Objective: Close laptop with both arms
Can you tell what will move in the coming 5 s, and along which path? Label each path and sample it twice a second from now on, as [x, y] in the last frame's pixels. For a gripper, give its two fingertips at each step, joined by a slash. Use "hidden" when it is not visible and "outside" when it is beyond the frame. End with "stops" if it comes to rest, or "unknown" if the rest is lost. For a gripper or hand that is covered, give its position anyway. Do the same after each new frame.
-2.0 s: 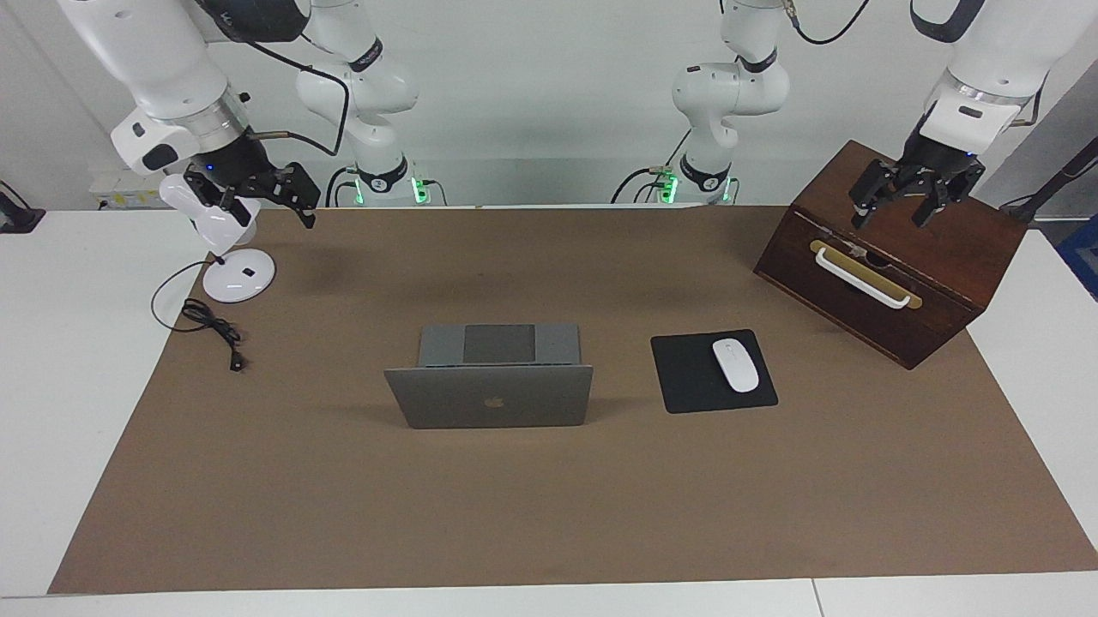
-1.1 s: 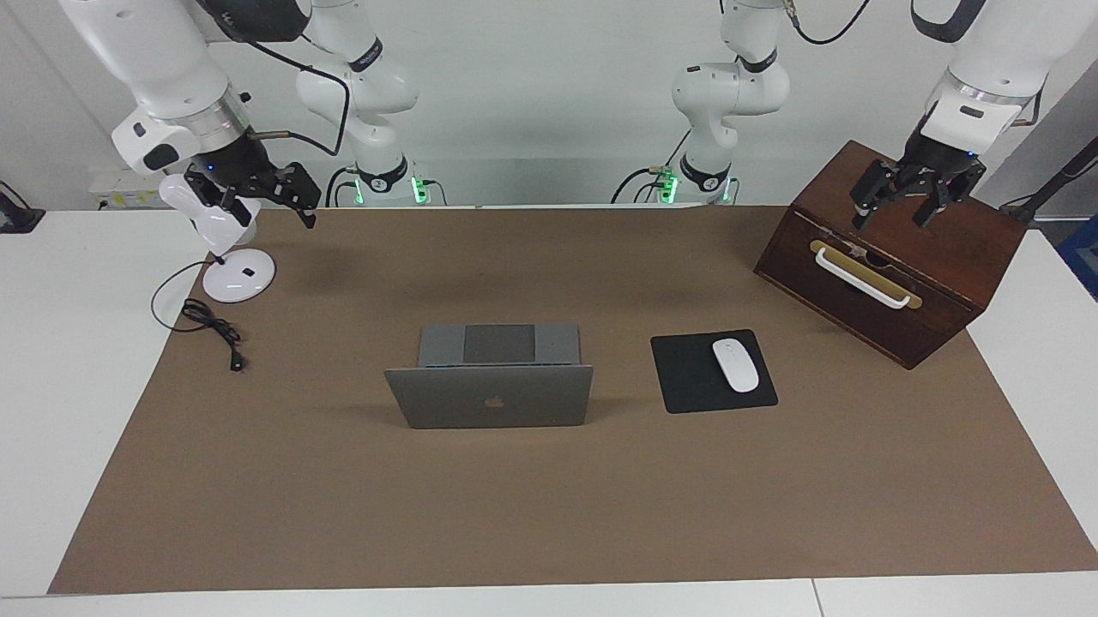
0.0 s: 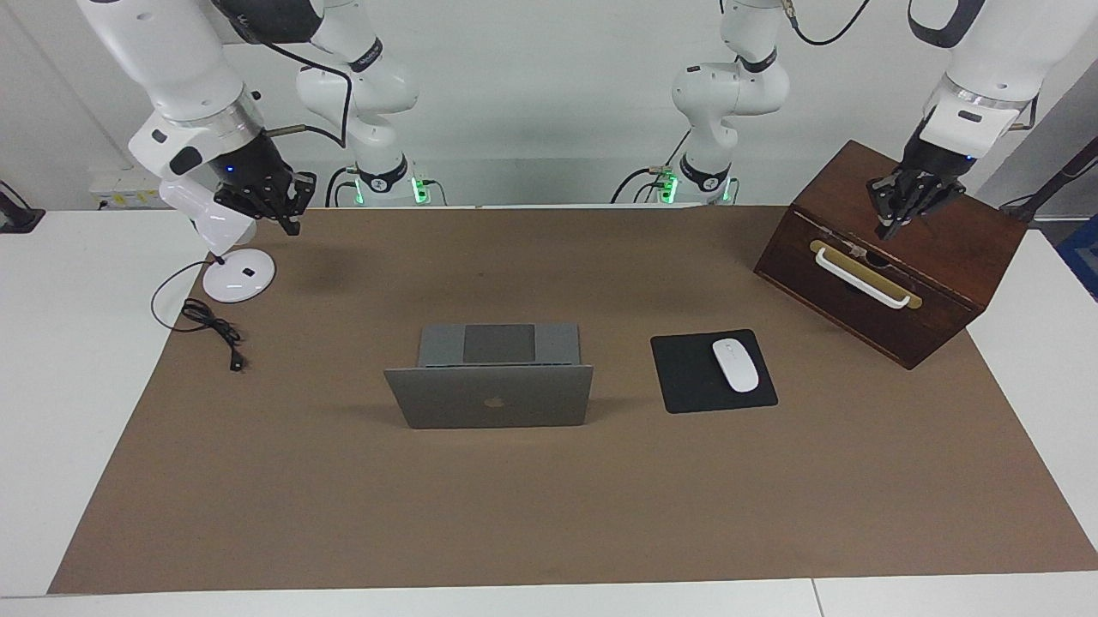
robot's left gripper: [886, 232]/[887, 232] [891, 237]/[892, 237] [893, 252]/[893, 252] [848, 286]/[849, 286] [769, 285]/[769, 285] [696, 286]/[697, 286] [638, 292]/[638, 293] [600, 309]/[601, 309] [586, 318]/[586, 318] [572, 330]/[572, 330] [568, 339]/[568, 339]
robot's right gripper: [294, 231]/[294, 231] [307, 234]/[307, 233] [312, 243]/[312, 243] [327, 284]/[327, 284] [372, 343]/[373, 343] [435, 392]/[435, 392] [449, 407]/[449, 407] [466, 406]/[466, 405] [468, 404]/[468, 404] [469, 393]/[470, 393] [471, 392]/[472, 392]

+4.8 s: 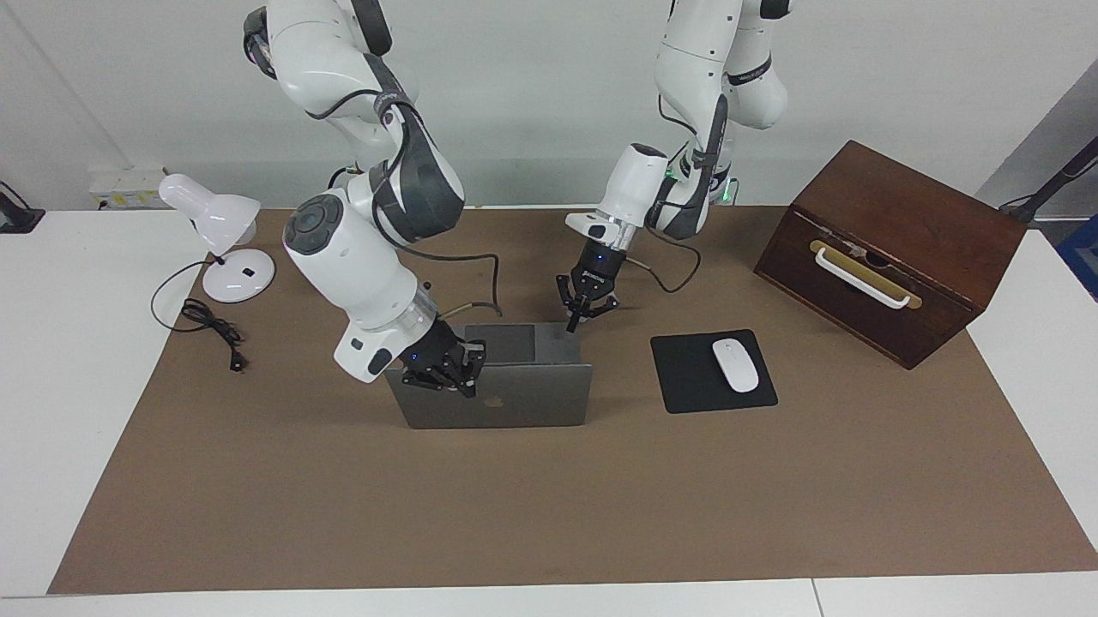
robot's right gripper: [470, 393]/[471, 393] [472, 392]/[473, 392] [476, 379]/[477, 379] [475, 366]/[475, 366] [471, 353]/[472, 353] [465, 347]/[466, 347] stops

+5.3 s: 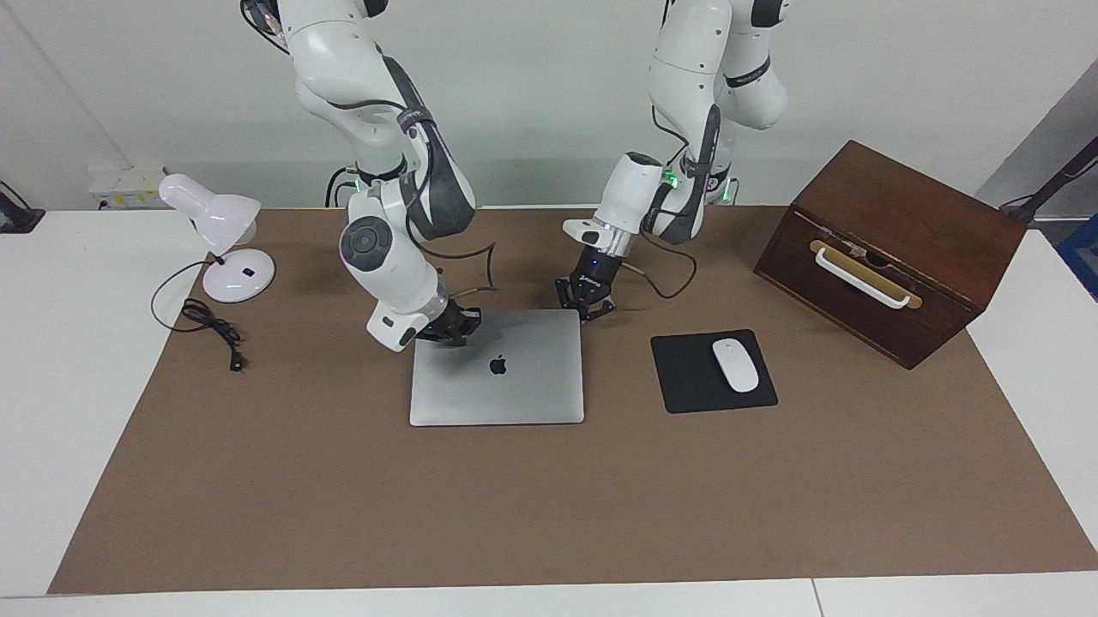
robot's left gripper: [569, 335]/[569, 335] [569, 335]/[569, 335] [581, 335]/[582, 335] [594, 310]/[594, 310] [626, 264]/[626, 264] [688, 236]/[692, 237] [752, 231]/[795, 236] [809, 211]/[861, 215] [841, 201]/[896, 202] [837, 228]/[891, 229] [830, 235]/[884, 235]
robot's right gripper: [461, 340]/[461, 340] [446, 329]/[447, 328] [406, 299]/[407, 299] [361, 259]/[396, 254] [337, 243]/[393, 237] [305, 256]/[363, 254] [300, 255]/[358, 254] [288, 252]/[347, 251] [283, 250]/[343, 249] stops

